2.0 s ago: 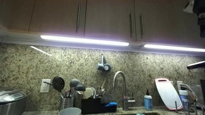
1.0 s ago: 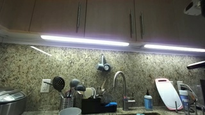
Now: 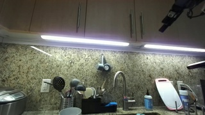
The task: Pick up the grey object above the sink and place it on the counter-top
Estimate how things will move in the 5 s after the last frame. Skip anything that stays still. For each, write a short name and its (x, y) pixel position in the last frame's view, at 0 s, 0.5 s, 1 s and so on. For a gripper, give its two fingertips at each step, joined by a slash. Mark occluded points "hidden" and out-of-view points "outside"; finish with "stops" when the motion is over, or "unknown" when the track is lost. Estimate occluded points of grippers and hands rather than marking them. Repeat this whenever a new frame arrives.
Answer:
gripper: (160, 31)/(163, 23) (147, 27)/(148, 20) (147, 26)/(148, 19) (144, 33)/(146, 29) (138, 43)/(139, 42) (133, 50)/(132, 51) (129, 52)/(126, 54) (127, 57)/(124, 60) (128, 59)/(124, 61) (128, 61)/(124, 64) (124, 67)/(120, 70)

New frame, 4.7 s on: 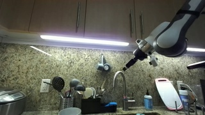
gripper: (128, 66)/(124, 69) (121, 66)/(116, 69) (115, 66)/(110, 70) (111, 60)/(105, 63) (113, 60)/(106, 62) (115, 65)/(108, 68) (114, 67)/(108, 70) (110, 65)/(103, 68) (109, 66)/(102, 69) (108, 64)/(101, 67) (107, 63)/(99, 66)

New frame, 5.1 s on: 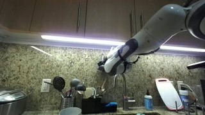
gripper: (107, 62)/(99, 65) (109, 58)/(102, 60) (112, 60)/(104, 62) (112, 61)/(105, 63) (111, 60)/(104, 63) (109, 59)/(102, 61) (108, 59)/(101, 60) (108, 59)/(101, 60) (108, 58)/(100, 59) (107, 57)/(100, 59) (105, 57)/(101, 58)

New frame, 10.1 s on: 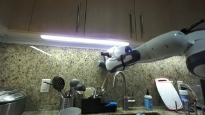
grey measuring cup set: (103, 62) (103, 63) (103, 63) (102, 60) (99, 64) (97, 69) (96, 74) (97, 80) (96, 82) (93, 78) (91, 74)
gripper: (103, 54)/(102, 54) (103, 55)/(102, 55) (103, 55)/(102, 55) (101, 52)/(100, 52) (98, 55)/(97, 55) (93, 60)/(91, 60) (92, 68)/(91, 69) (91, 76)/(90, 78) (89, 74)/(88, 75) (85, 64)/(84, 65) (85, 66)/(84, 67)

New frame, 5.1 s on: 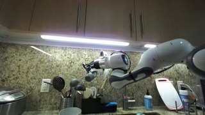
grey measuring cup set: (91, 74) (88, 75) (80, 73) (76, 75) (73, 79) (73, 77) (70, 69) (70, 70) (65, 73) (60, 79) (57, 87)
gripper: (85, 66)/(84, 67) (83, 66)/(81, 68) (74, 64)/(73, 65) (69, 64)/(68, 66) (65, 67)/(63, 69) (65, 65)/(64, 67) (63, 58)/(62, 60) (63, 59)/(61, 60) (59, 61)/(57, 63) (51, 66)/(49, 68) (47, 75)/(46, 78)

